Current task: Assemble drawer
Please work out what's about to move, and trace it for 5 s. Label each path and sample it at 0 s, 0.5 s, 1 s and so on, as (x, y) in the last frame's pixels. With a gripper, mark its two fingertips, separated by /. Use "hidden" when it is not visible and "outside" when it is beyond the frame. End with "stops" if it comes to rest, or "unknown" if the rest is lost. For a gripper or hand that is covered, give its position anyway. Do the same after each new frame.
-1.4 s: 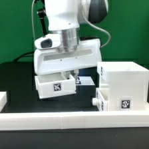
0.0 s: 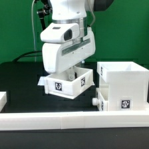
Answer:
white drawer with knob: (69, 82) (75, 83) (80, 84) (83, 86) (85, 87) (88, 88) (89, 88) (90, 87) (91, 87) (91, 88) (91, 89)
gripper: (74, 79)/(75, 78) (72, 79)/(72, 79) (72, 81)/(71, 81) (72, 83)/(72, 82) (76, 85)/(75, 84) (77, 85)/(76, 85) (78, 85)/(78, 85) (79, 85)/(79, 84) (82, 85)/(82, 85) (82, 86)/(82, 85) (85, 81)/(82, 74)

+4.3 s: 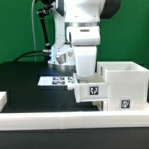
white drawer with knob: (92, 88) (91, 89) (91, 89) (91, 89) (91, 89) (91, 89) (95, 87) (100, 87) (105, 87) (116, 87) (118, 87)
gripper: (82, 85)/(82, 85) (85, 85)/(83, 80) (73, 71)/(71, 64) (66, 70)/(65, 62) (60, 84)/(57, 74) (56, 93)/(55, 82) (75, 93)/(75, 81) (78, 94)/(77, 82) (84, 94)/(81, 83) (96, 92)/(92, 81) (94, 91)/(90, 80)

